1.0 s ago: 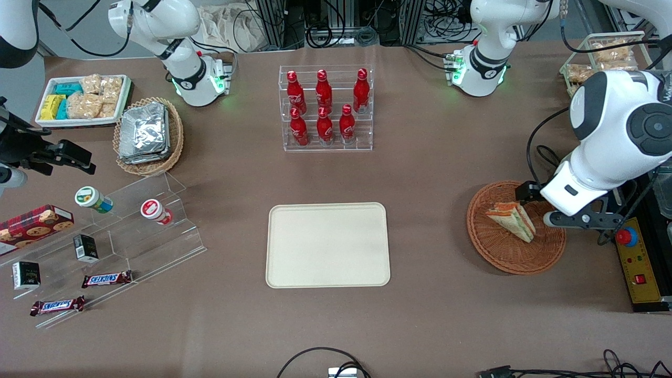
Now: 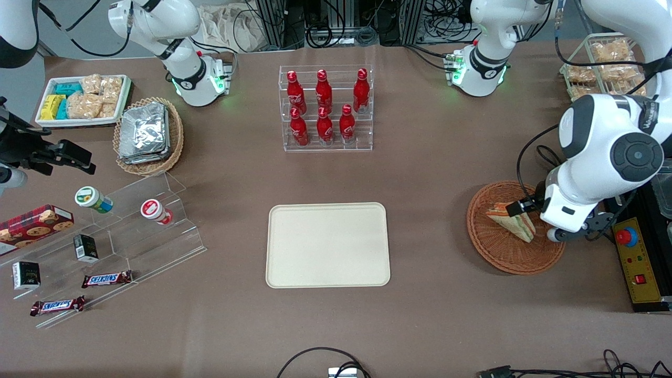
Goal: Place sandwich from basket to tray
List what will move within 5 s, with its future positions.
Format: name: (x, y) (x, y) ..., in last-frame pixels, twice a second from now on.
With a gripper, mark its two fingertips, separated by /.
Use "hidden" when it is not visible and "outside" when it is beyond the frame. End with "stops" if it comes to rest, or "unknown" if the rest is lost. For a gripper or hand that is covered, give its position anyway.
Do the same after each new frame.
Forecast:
triangular wrapped sandwich: (511, 220) (511, 220) (511, 220) (511, 220) (514, 225) (509, 227) (495, 223) hidden hidden hidden hidden
gripper: (513, 212)/(546, 200) (506, 221)/(528, 201) (507, 228)/(525, 206) (505, 231)/(521, 210) (510, 228)/(520, 217) (527, 229)/(532, 227) (507, 219)/(513, 218) (434, 211)/(439, 211) (368, 226)/(373, 226) (365, 237)/(369, 237) (359, 234)/(382, 233)

